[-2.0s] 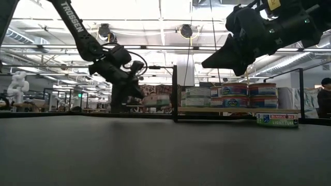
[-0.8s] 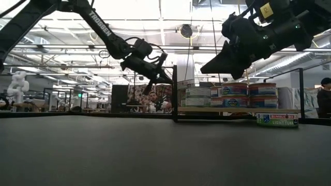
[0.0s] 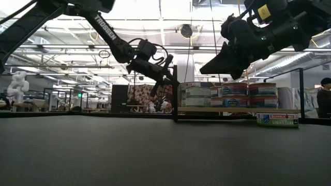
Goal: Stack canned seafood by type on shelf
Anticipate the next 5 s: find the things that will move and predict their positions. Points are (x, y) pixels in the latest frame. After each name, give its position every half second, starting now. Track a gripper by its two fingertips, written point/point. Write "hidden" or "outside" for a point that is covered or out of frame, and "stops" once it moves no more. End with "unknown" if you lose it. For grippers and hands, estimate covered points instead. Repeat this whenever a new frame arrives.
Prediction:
left gripper: (180, 83)/(179, 85) (180, 83)/(179, 85) (179, 82)/(179, 86) (180, 82)/(178, 87) (177, 86)/(174, 90) (172, 91)/(168, 95) (160, 90)/(156, 93) (140, 79)/(137, 82) (148, 56)/(148, 62) stops
right gripper: (200, 69)/(201, 73) (200, 69)/(201, 73) (200, 69)/(201, 73) (200, 69)/(201, 73) (200, 69)/(201, 73) (200, 69)/(201, 73) (197, 67)/(198, 70) (189, 60)/(191, 63) (188, 70)/(190, 71) (188, 81)/(190, 82) (188, 81)/(190, 83)

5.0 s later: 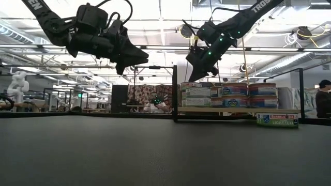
green Bumble Bee tuna can: (277, 120) (277, 120) (277, 120) (277, 120) (277, 120) (251, 120) (207, 120) (189, 120) (189, 120) (188, 120) (185, 120)
left gripper: (149, 55)/(148, 61) (149, 55)/(148, 61) (149, 55)/(148, 61) (152, 50)/(151, 57) (157, 67)/(155, 76) (161, 78)/(159, 88) (160, 80)/(157, 92) (160, 87)/(155, 100) (174, 105)/(166, 112) (176, 110)/(169, 117) (175, 110)/(169, 115)
right gripper: (188, 81)/(190, 83) (191, 83)/(193, 84) (192, 70)/(194, 72) (243, 88)/(245, 88) (275, 105)/(278, 105) (249, 111)/(253, 111) (197, 98)/(200, 101) (212, 83)/(214, 86) (230, 97)/(233, 100) (232, 100)/(236, 103) (232, 100)/(236, 102)

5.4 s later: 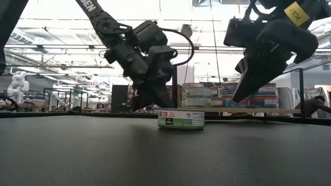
green Bumble Bee tuna can: (181, 119) (203, 82) (207, 73) (213, 104) (216, 119) (216, 119) (216, 119) (216, 119) (209, 120) (200, 120) (195, 120)
left gripper: (174, 109)/(170, 112) (189, 72)/(186, 76) (198, 64)/(195, 67) (192, 76)/(189, 78) (188, 92)/(185, 96) (186, 97)/(183, 103) (186, 94)/(181, 102) (186, 90)/(179, 102) (182, 94)/(174, 106) (178, 100)/(169, 111) (175, 103)/(166, 114)
right gripper: (232, 100)/(236, 102) (238, 100)/(242, 103) (249, 105)/(253, 107) (247, 106)/(252, 108) (250, 101)/(254, 104) (243, 80)/(246, 83) (234, 79)/(239, 85) (231, 97)/(239, 108) (221, 99)/(227, 108) (208, 96)/(212, 102) (203, 95)/(210, 104)

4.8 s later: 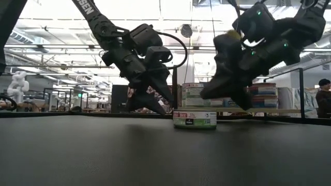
green Bumble Bee tuna can: (195, 120) (195, 120) (198, 119) (199, 119) (198, 120) (196, 119) (193, 116) (190, 119) (191, 119) (191, 119) (193, 112)
left gripper: (175, 104)/(165, 114) (174, 102)/(166, 114) (179, 106)/(171, 119) (181, 108)/(174, 119) (180, 109)/(175, 116) (179, 109)/(175, 114) (177, 109)/(173, 115) (177, 109)/(172, 115) (181, 109)/(174, 116) (180, 110)/(174, 116) (181, 103)/(176, 108)
right gripper: (200, 94)/(203, 99) (208, 95)/(220, 112) (210, 101)/(222, 118) (210, 105)/(220, 117) (210, 107)/(217, 114) (207, 106)/(212, 110) (200, 103)/(203, 105) (194, 95)/(199, 101) (194, 90)/(199, 101) (213, 100)/(216, 110) (222, 111)/(224, 116)

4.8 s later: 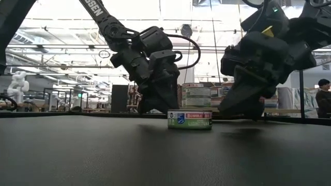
green Bumble Bee tuna can: (190, 119) (198, 101) (205, 83) (196, 73) (173, 95) (149, 117) (149, 117) (148, 117) (150, 112) (159, 100) (168, 90)
left gripper: (179, 110)/(174, 115) (184, 92)/(179, 97) (189, 74)/(185, 79) (183, 62)/(180, 67) (165, 78)/(162, 82) (147, 94)/(145, 97) (144, 109)/(135, 112) (143, 109)/(138, 112) (144, 105)/(140, 108) (149, 95)/(147, 98) (158, 86)/(156, 89)
right gripper: (218, 108)/(221, 113) (227, 115)/(229, 120) (235, 121)/(238, 126) (249, 117)/(252, 120) (248, 104)/(250, 109) (247, 91)/(248, 97) (246, 90)/(247, 97) (246, 90)/(247, 97) (244, 89)/(245, 96) stops

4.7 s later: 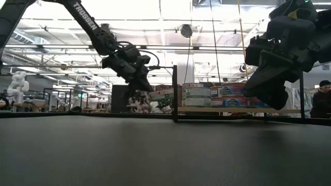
green Bumble Bee tuna can: (163, 94) (171, 88) (178, 81) (183, 81) (188, 82) (192, 82) (192, 82) (192, 82) (192, 82) (194, 82) (199, 82)
left gripper: (153, 90)/(151, 92) (161, 84)/(159, 87) (169, 79)/(168, 81) (174, 79)/(172, 81) (178, 79)/(176, 82) (182, 80)/(180, 82) (182, 79)/(180, 82) (182, 79)/(180, 82) (180, 78)/(178, 83) (176, 76)/(174, 83) (160, 76)/(157, 81)
right gripper: (243, 88)/(245, 95) (243, 88)/(245, 95) (244, 87)/(245, 95) (243, 87)/(244, 95) (243, 87)/(244, 95) (233, 81)/(234, 88) (200, 66)/(203, 70) (196, 75)/(199, 77) (197, 76)/(200, 78) (200, 77)/(204, 80) (204, 77)/(208, 80)

